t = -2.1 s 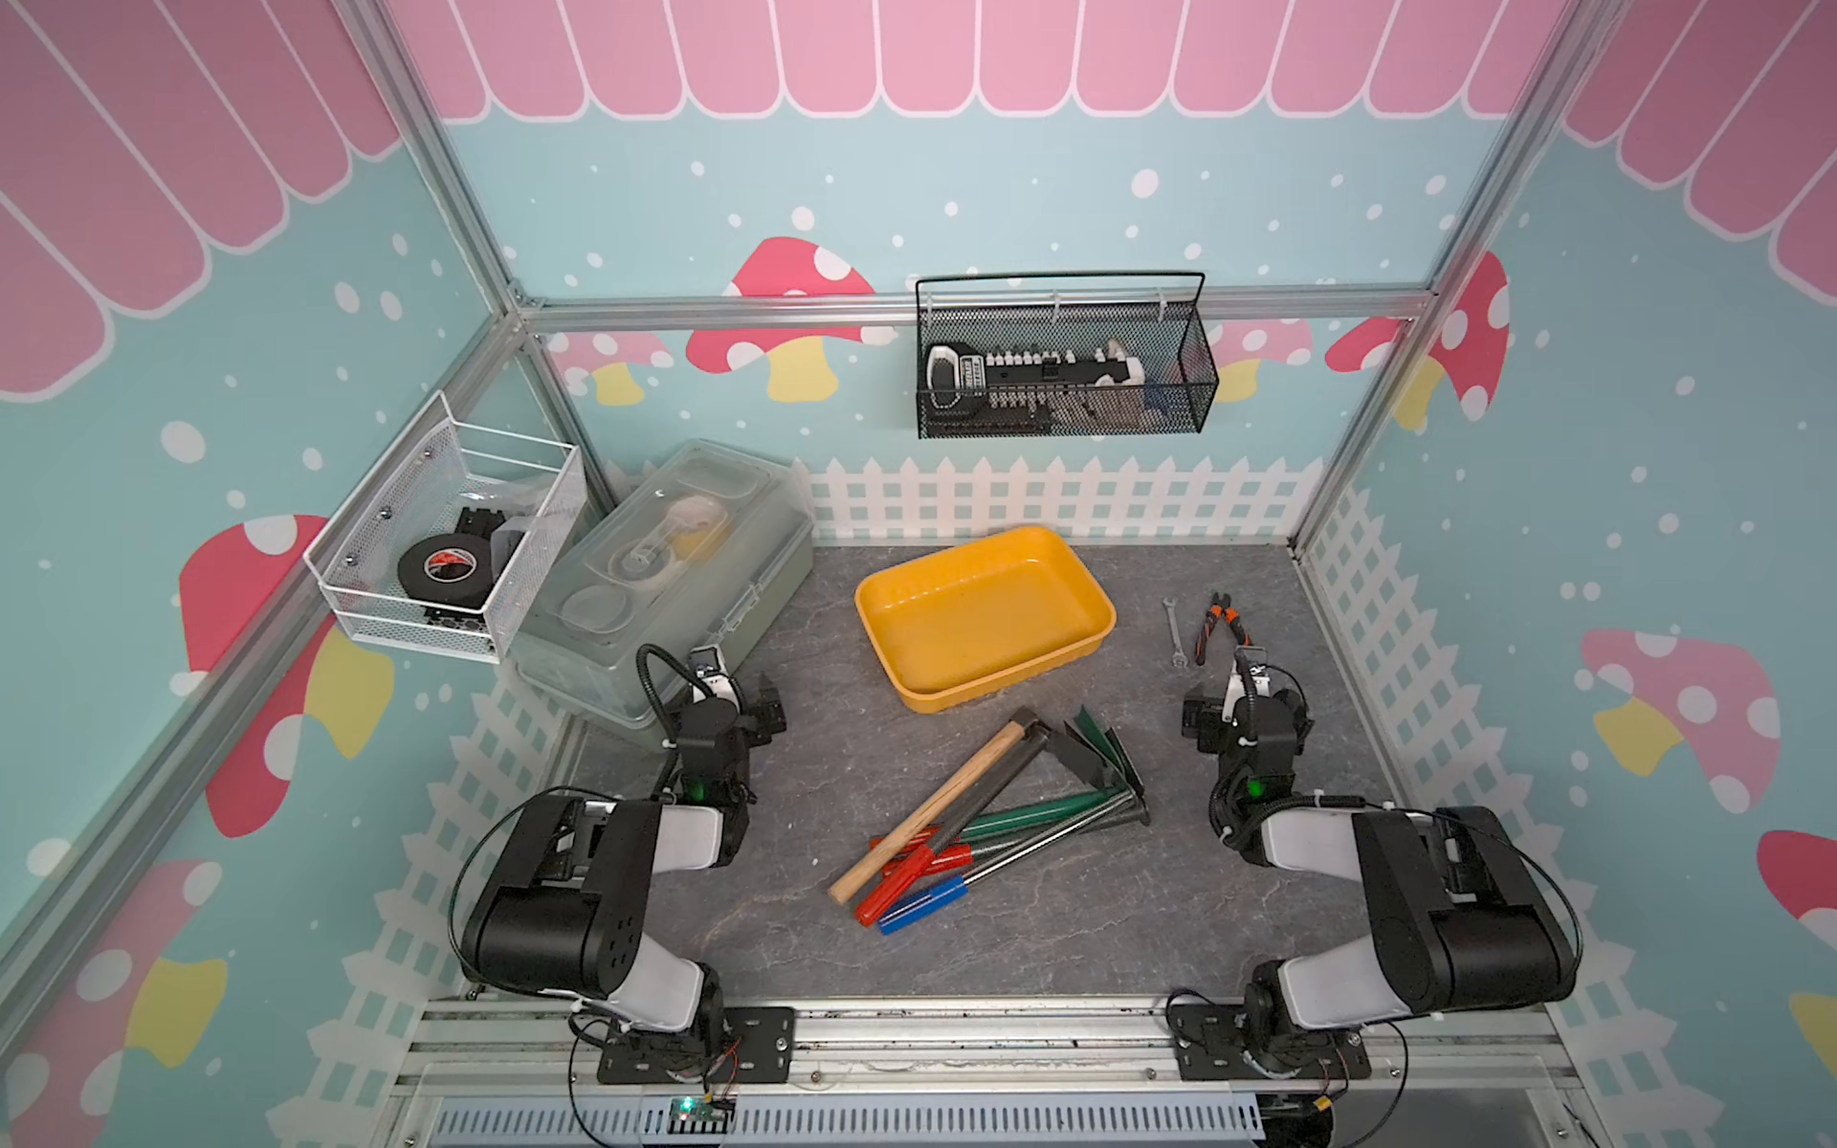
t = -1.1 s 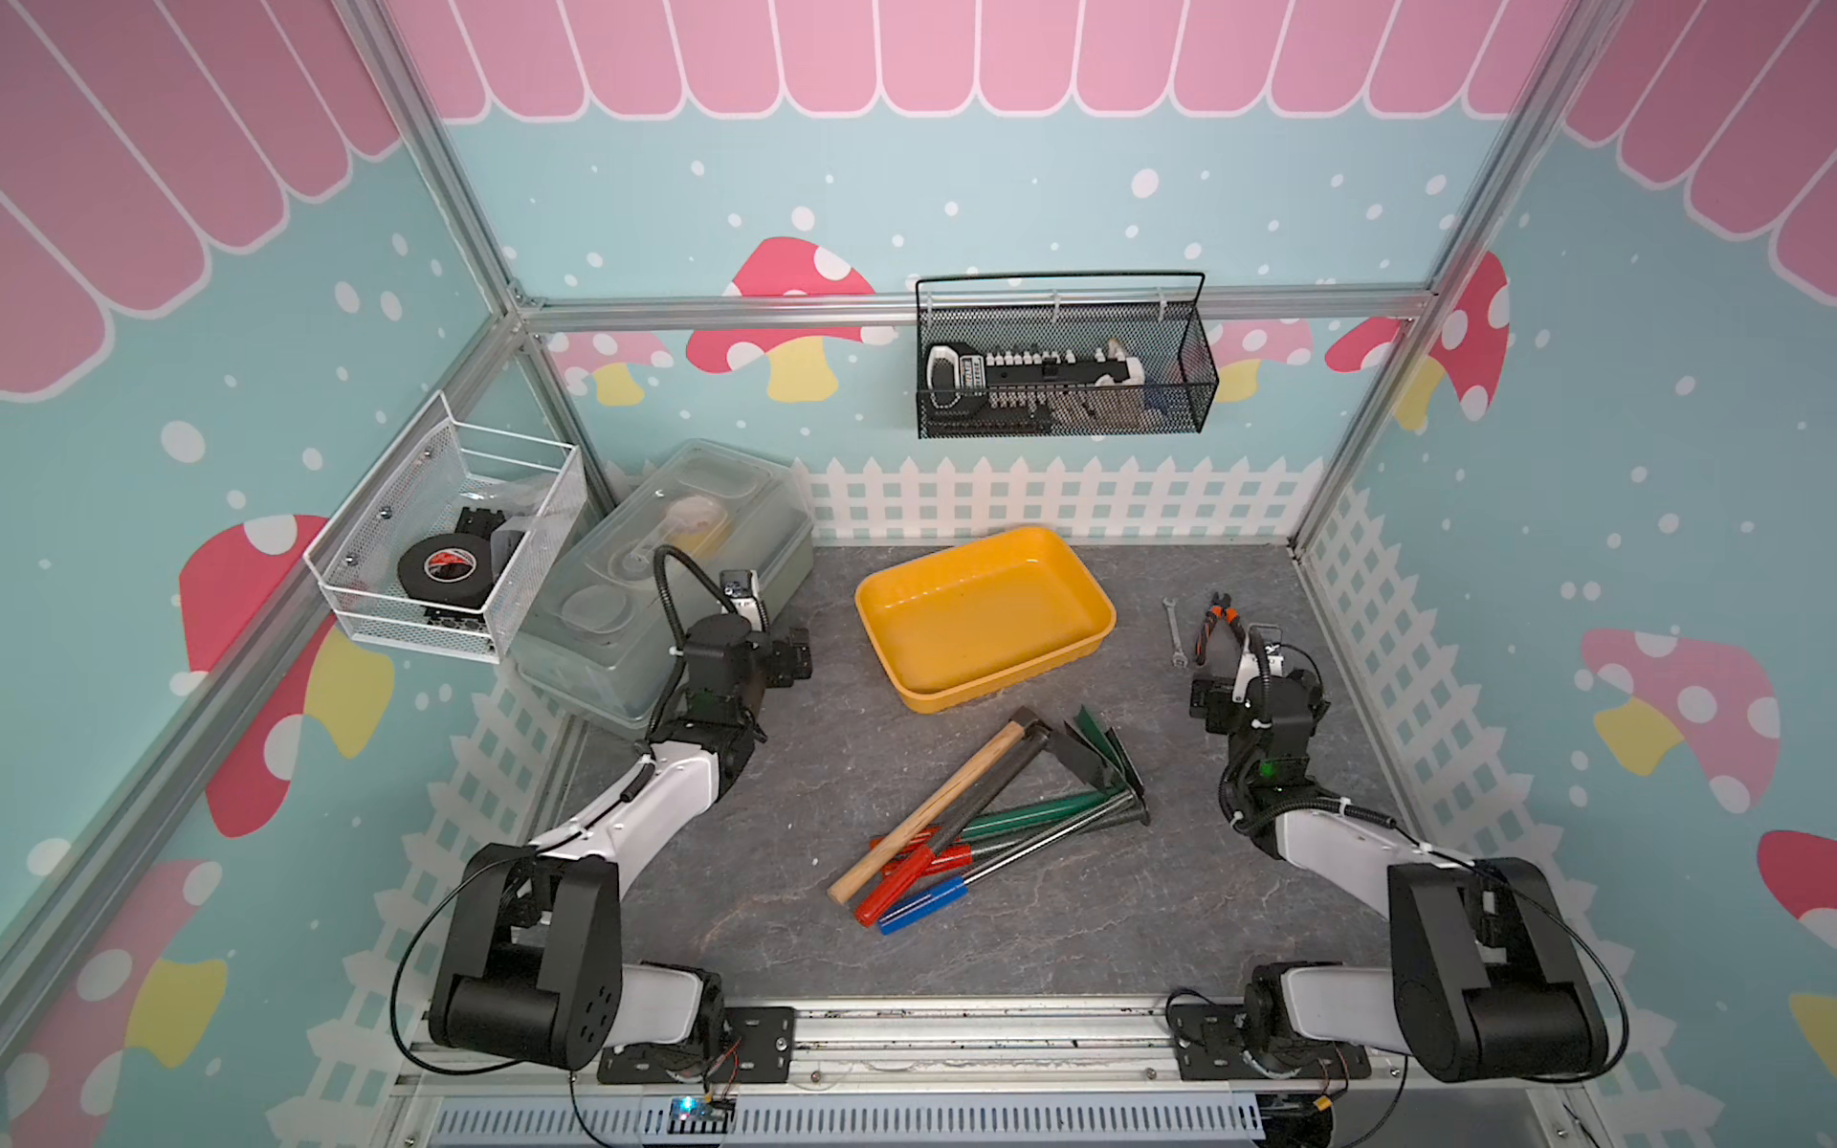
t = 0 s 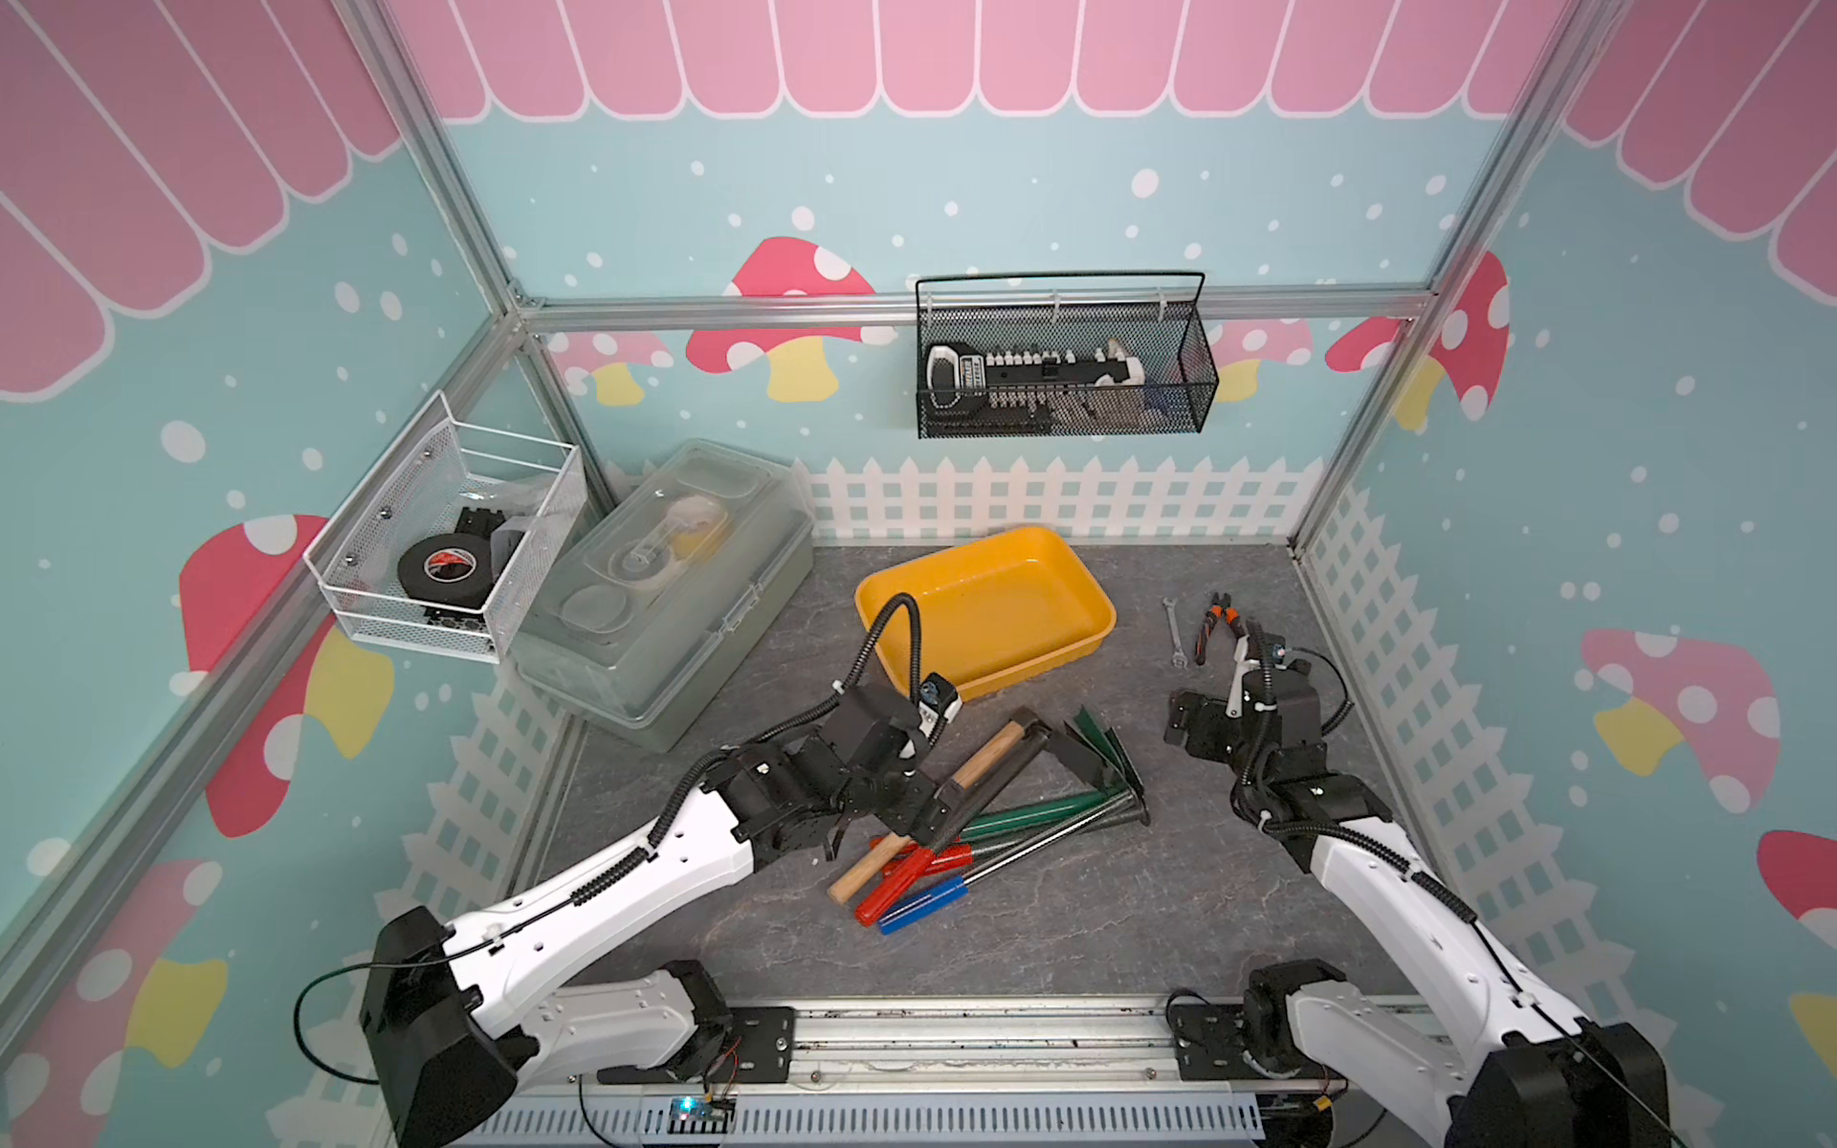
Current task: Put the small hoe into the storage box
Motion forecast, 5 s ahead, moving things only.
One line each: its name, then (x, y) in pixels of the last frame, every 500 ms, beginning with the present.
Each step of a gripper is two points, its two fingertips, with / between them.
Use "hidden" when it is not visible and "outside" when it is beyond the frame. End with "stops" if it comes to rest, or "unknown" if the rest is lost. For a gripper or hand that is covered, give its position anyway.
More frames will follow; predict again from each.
robot's left gripper: (897, 743)/(958, 793) (951, 831)/(999, 889) (972, 865)/(1013, 918) (963, 872)/(1002, 918) (962, 882)/(995, 922) (968, 879)/(992, 907) (973, 877)/(989, 897) (979, 881)/(987, 893) (976, 879)/(984, 891) (981, 868)/(989, 879) (994, 846)/(1002, 858)
robot's right gripper: (1174, 695)/(1248, 710) (1162, 726)/(1238, 738) stops

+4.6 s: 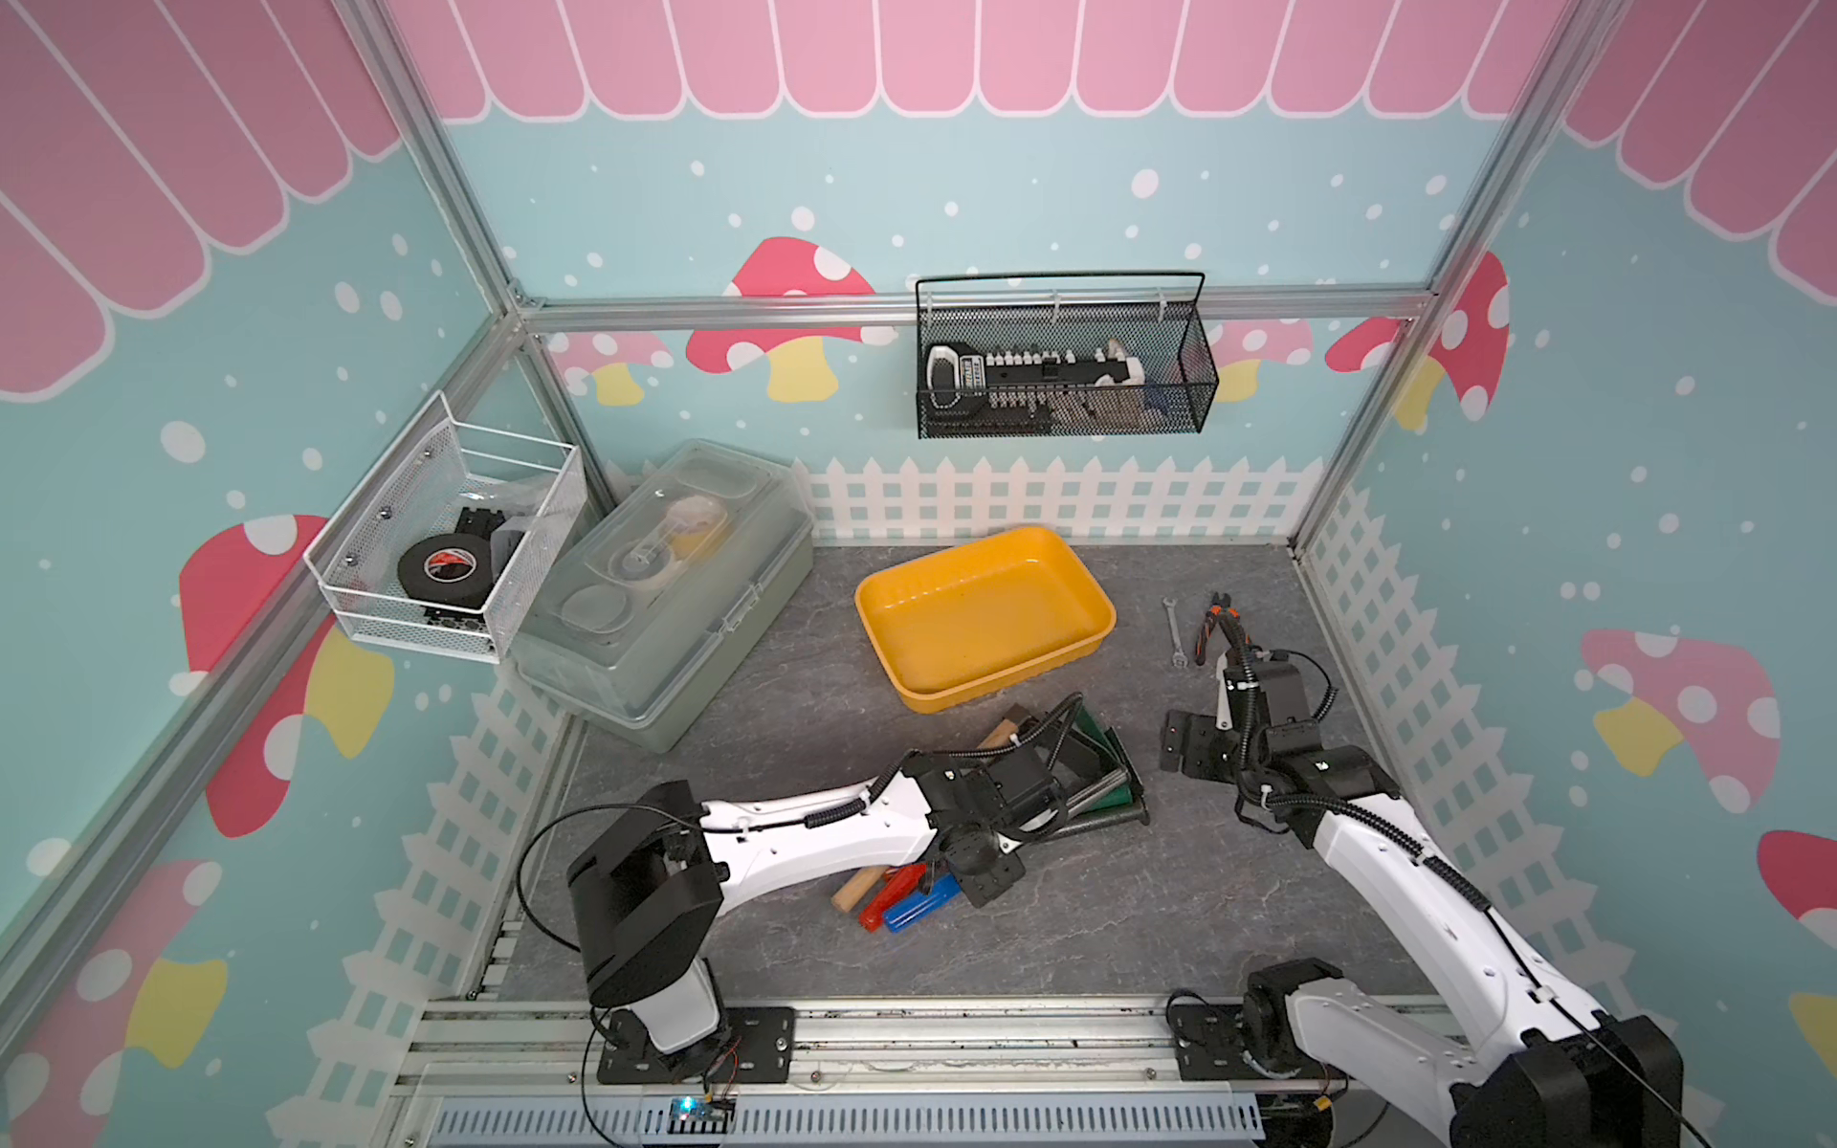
blue-handled metal hoe: (1016, 835) (1019, 824) (1019, 815) (1017, 809) (1015, 806) (1012, 808) (1009, 809) (1007, 808) stops
robot's left gripper: (984, 863)/(992, 875) (994, 844)/(1003, 856) (995, 832)/(1003, 844) stops
robot's right gripper: (1164, 732)/(1239, 743) (1164, 732)/(1239, 743) (1165, 732)/(1240, 742) (1161, 733)/(1235, 745) (1136, 750)/(1192, 776) (1109, 762)/(1140, 803) (1073, 752)/(1094, 796) (1030, 762)/(1048, 802) (1029, 771)/(1041, 799) (1033, 775)/(1040, 794) (1038, 766)/(1042, 781)

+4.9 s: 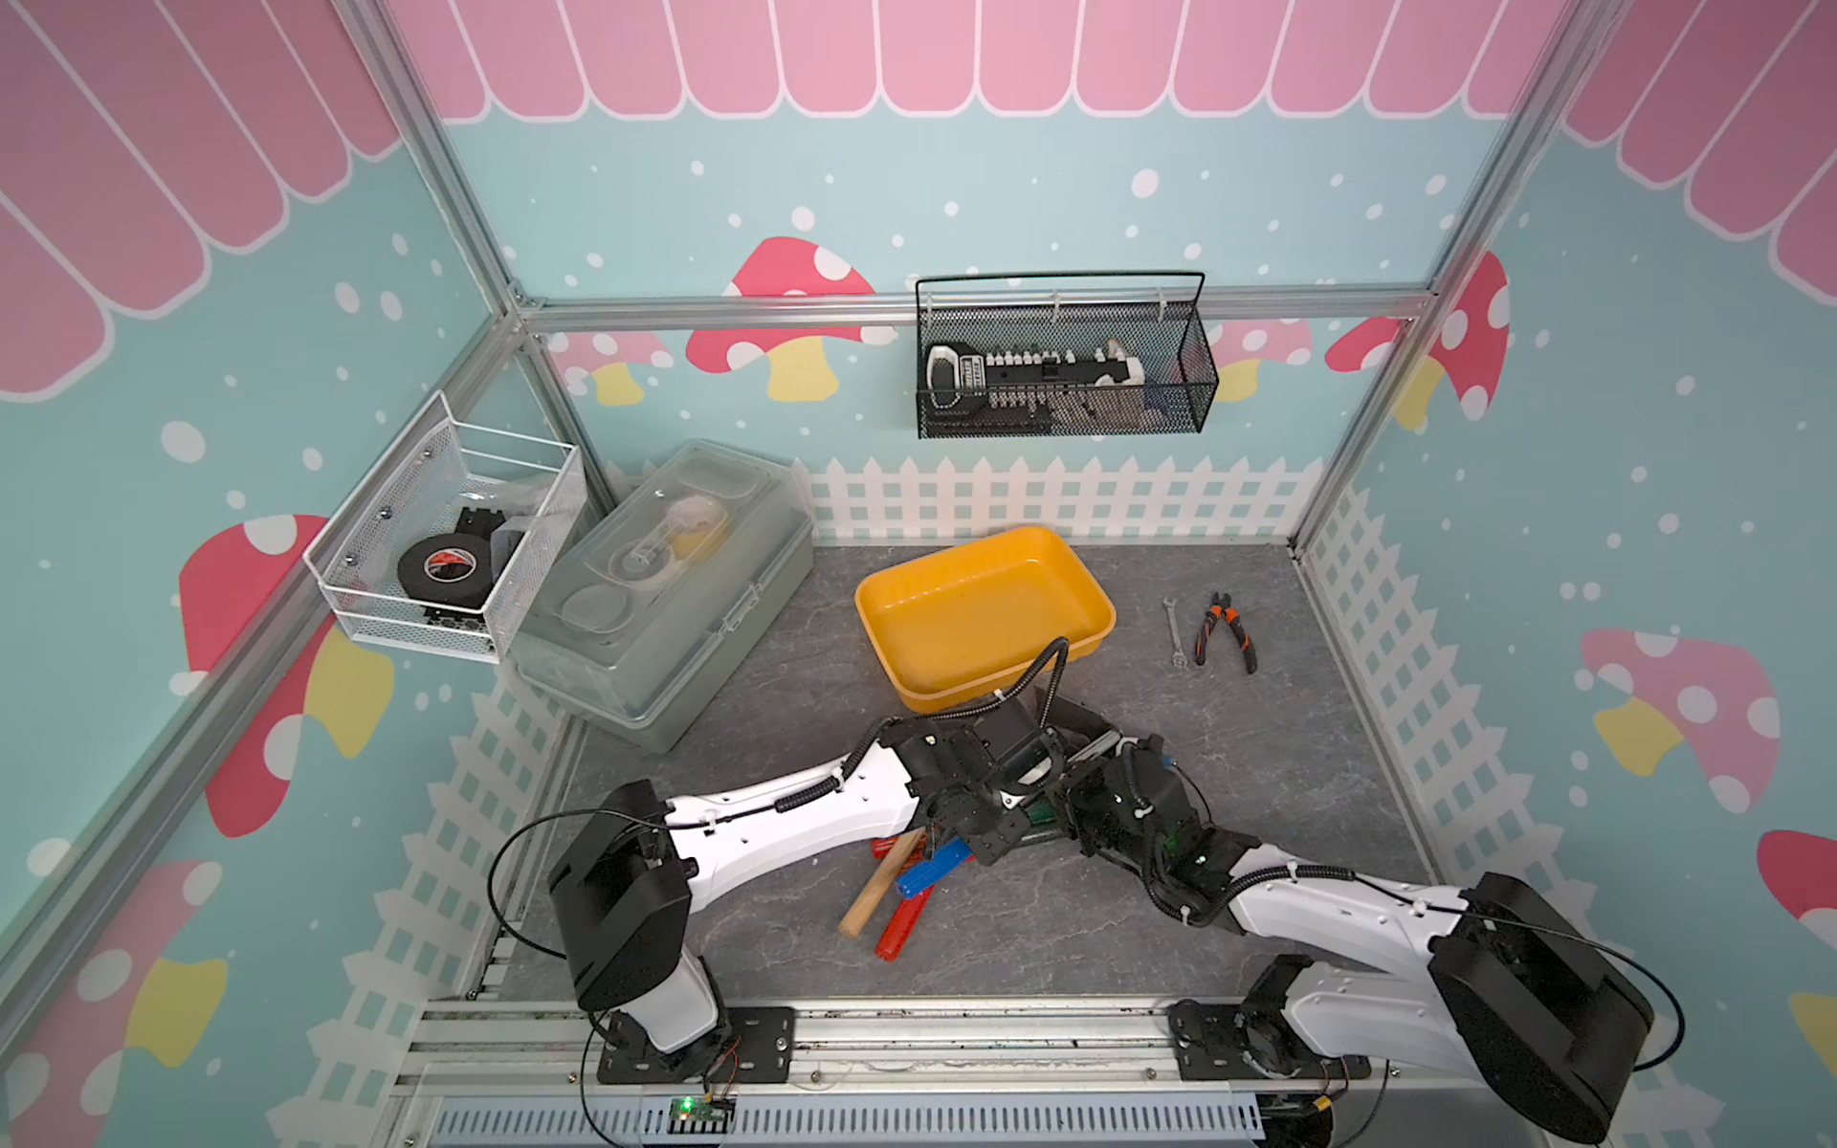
blue-handled metal hoe: (1016, 798) (1022, 795) (1025, 795) (1027, 795) (1030, 790) (1030, 789) (1048, 769) (1036, 758) (1039, 749) (1049, 742) (1044, 701)
robot's left gripper: (997, 820)/(1005, 830) (997, 821)/(1006, 830) (997, 822)/(1007, 832) (996, 829)/(1020, 855) (991, 841)/(1009, 860) (992, 842)/(1003, 853) (1000, 816)/(1011, 829) (997, 793)/(1009, 805) (1003, 777)/(1014, 790) (1012, 767)/(1024, 779) (1007, 737)/(1020, 749)
robot's right gripper: (1037, 768)/(1042, 783) (1039, 763)/(1043, 776) (1041, 763)/(1044, 775) (1046, 762)/(1050, 774) (1048, 755)/(1053, 766) (1050, 756)/(1054, 767) (1065, 737)/(1068, 748) (1083, 734)/(1092, 752) (1089, 727)/(1104, 756) (1114, 726)/(1137, 765) (1129, 730)/(1167, 775)

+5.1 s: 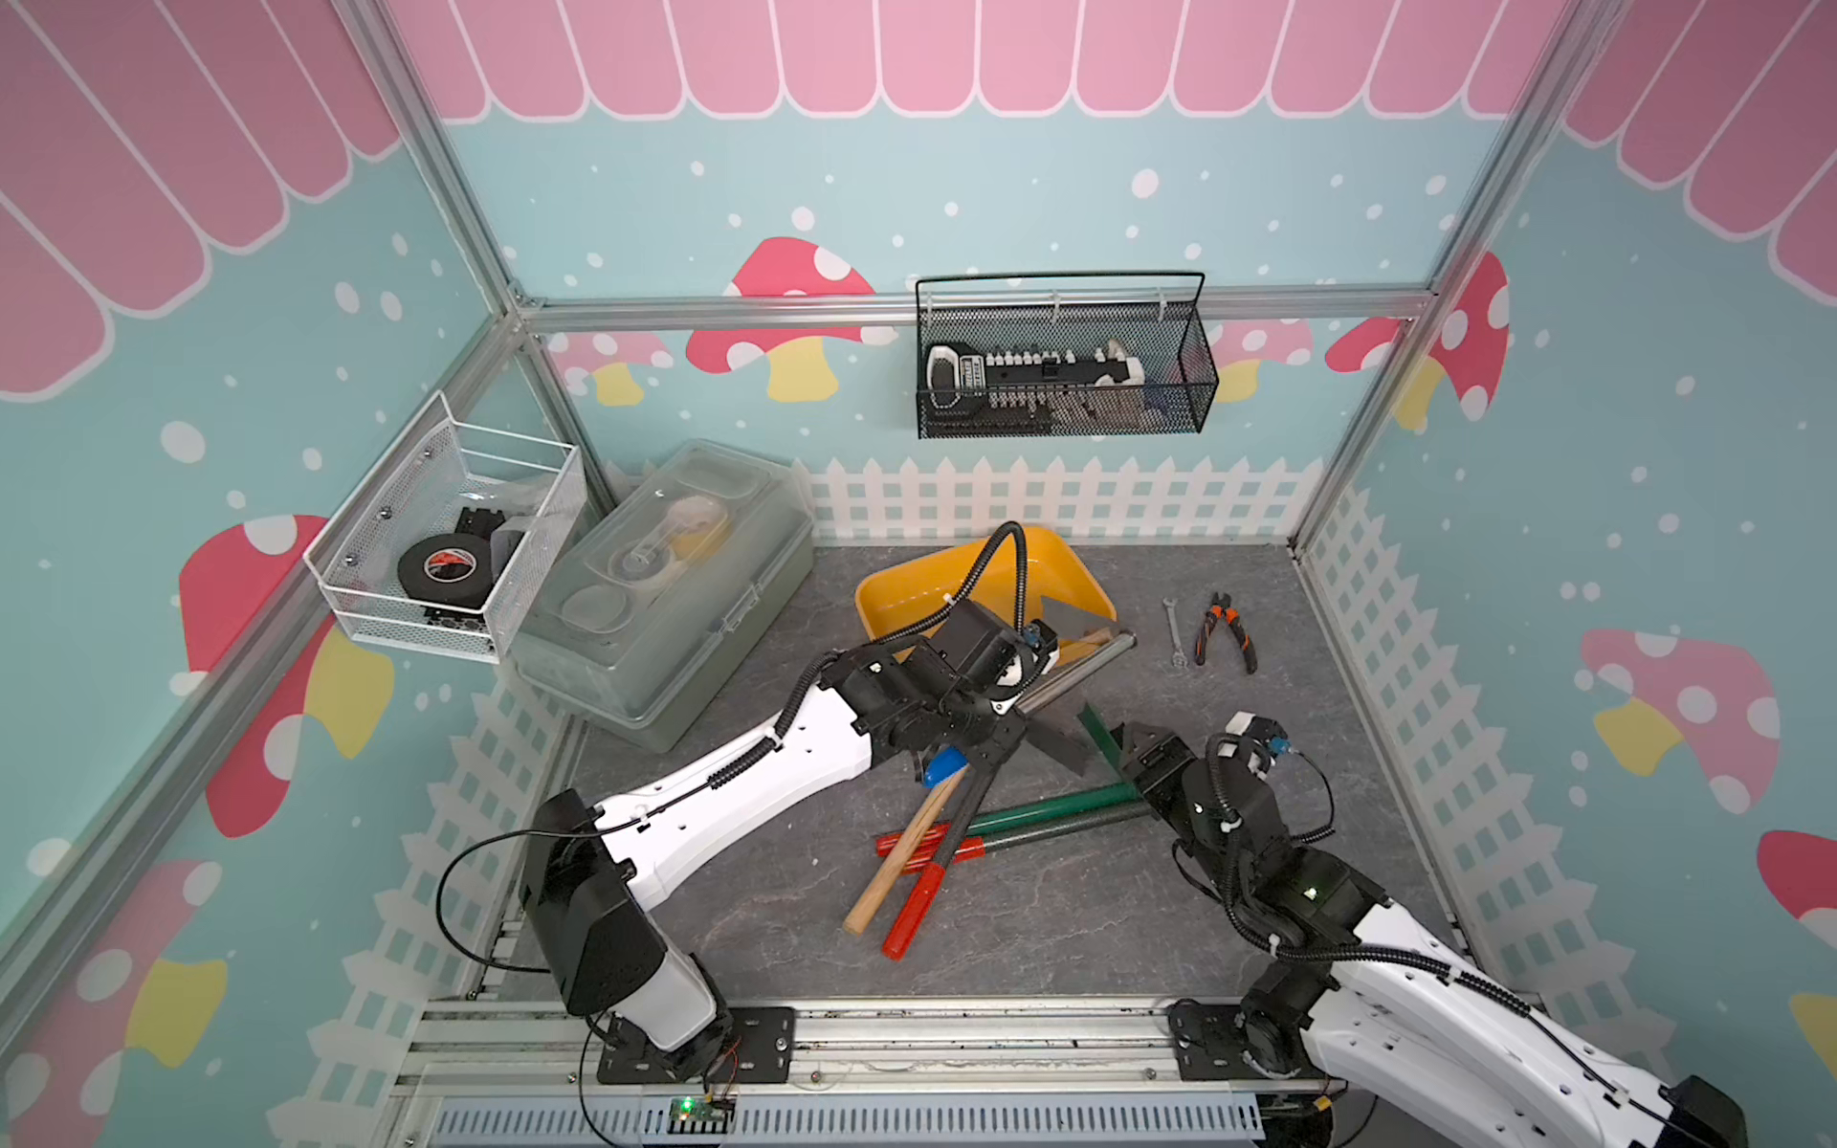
blue-handled metal hoe: (1042, 692) (1031, 667) (1022, 647) (1013, 638) (1010, 628) (1010, 622) (1007, 629) stops
robot's left gripper: (1005, 722)/(1017, 734) (996, 691)/(1007, 701) (989, 668)/(999, 678) (976, 660)/(986, 670) (975, 644)/(983, 654) (978, 638)/(986, 649) (977, 642)/(985, 653) (974, 636)/(986, 652) (961, 628)/(979, 646) (948, 628)/(971, 642) (948, 700)/(974, 713)
robot's right gripper: (1131, 727)/(1172, 772) (1131, 721)/(1189, 756) (1115, 724)/(1179, 751) (1117, 727)/(1180, 754) (1119, 728)/(1181, 756) (1121, 736)/(1183, 764) (1120, 740)/(1182, 766) (1119, 745)/(1181, 772) (1116, 749)/(1178, 775) (1089, 765)/(1153, 782) (1071, 766)/(1133, 779)

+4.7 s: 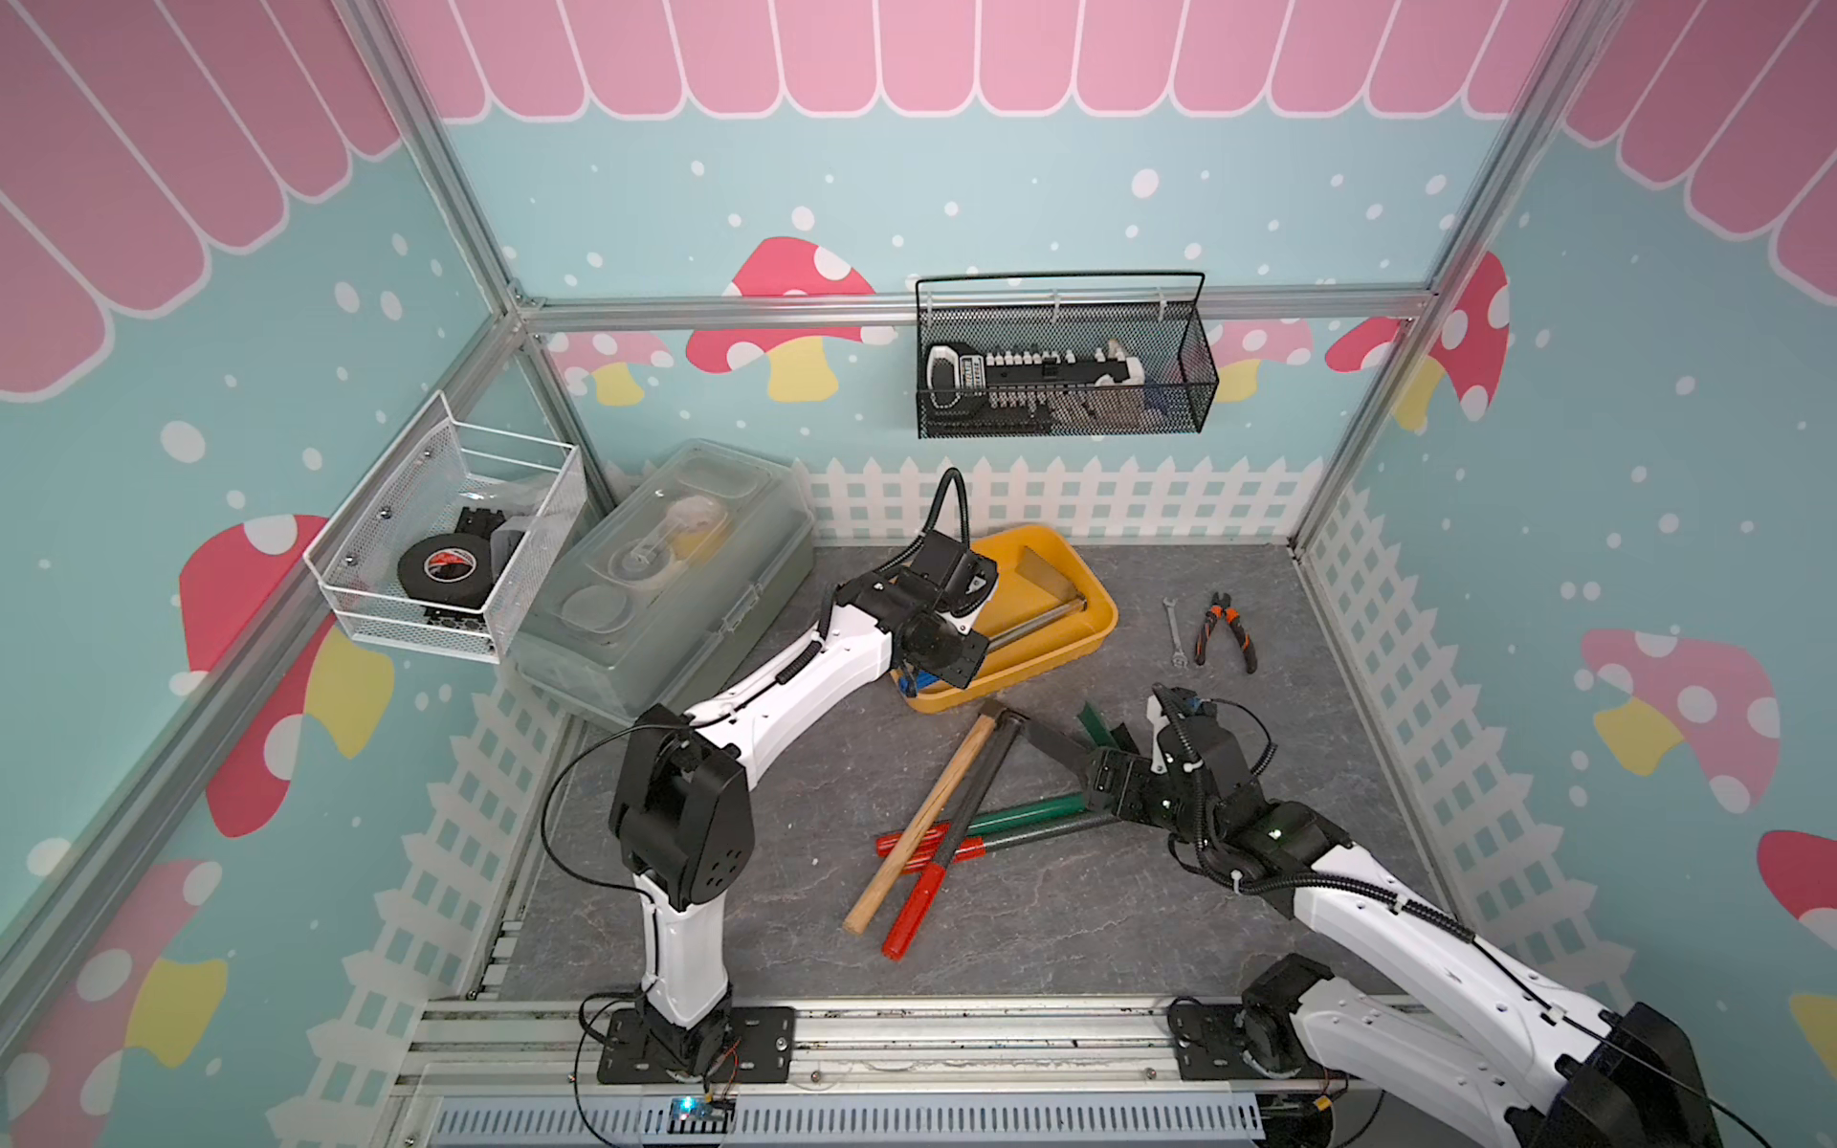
robot's left gripper: (951, 653)/(975, 665) (942, 725)/(968, 737) (932, 799)/(959, 811) (929, 843)/(957, 856) (924, 866)/(952, 878) (927, 875)/(951, 886) (929, 881)/(952, 891) (930, 886)/(950, 895) (932, 887)/(947, 894) (932, 882)/(947, 888) (941, 859)/(956, 866)

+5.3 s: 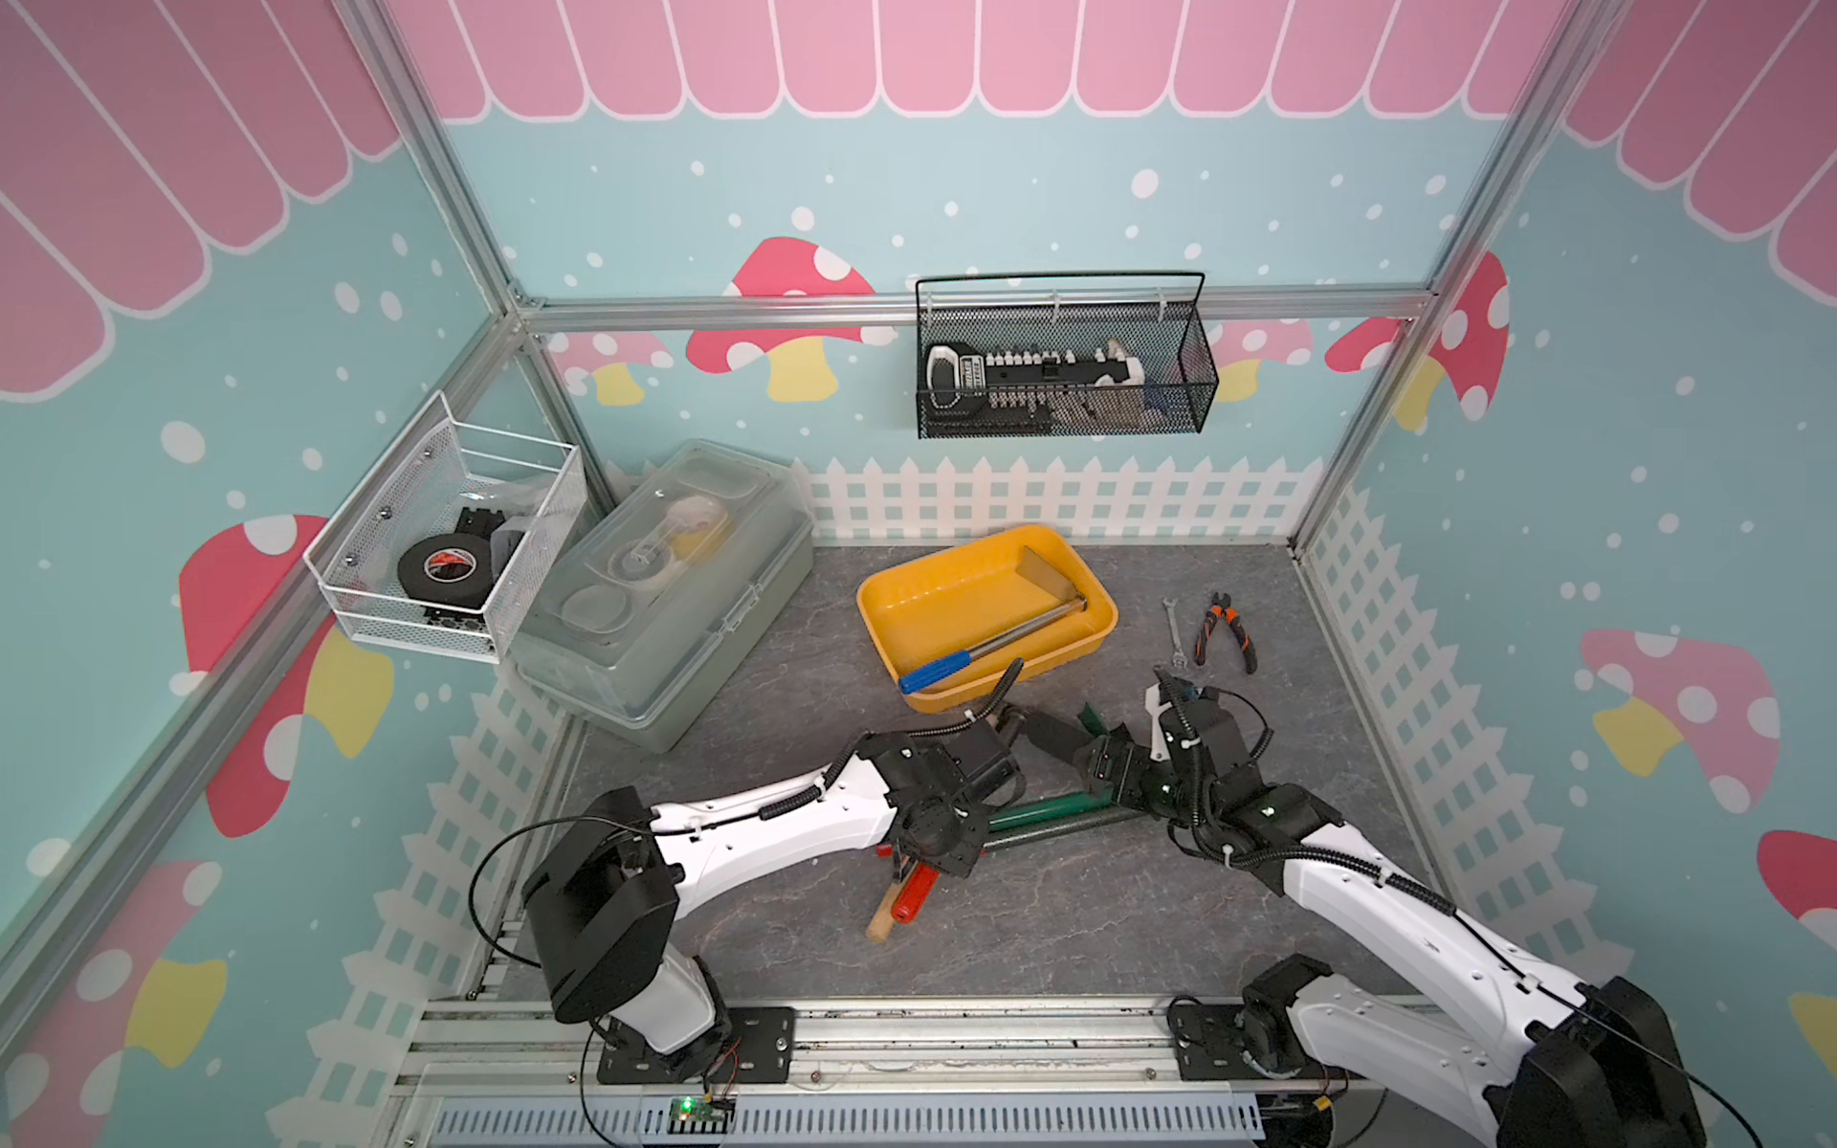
dark hoe with red grip: (979, 795) (972, 784) (970, 778) (967, 761) (971, 732) (990, 703) (999, 667) (995, 635) (987, 612) stops
robot's left gripper: (942, 846)/(957, 853) (936, 820)/(952, 828) (931, 817)/(946, 825) (930, 796)/(946, 804) (924, 758)/(939, 766) (943, 732)/(956, 741) (959, 698)/(972, 708) (943, 665)/(955, 673) (946, 636)/(957, 644) (943, 628)/(954, 635) (939, 624)/(950, 630)
robot's right gripper: (1077, 757)/(1139, 773) (1078, 757)/(1139, 773) (1078, 757)/(1139, 773) (1080, 755)/(1142, 771) (1087, 754)/(1148, 772) (1092, 756)/(1153, 777) (1103, 752)/(1162, 775) (1109, 758)/(1168, 783) stops

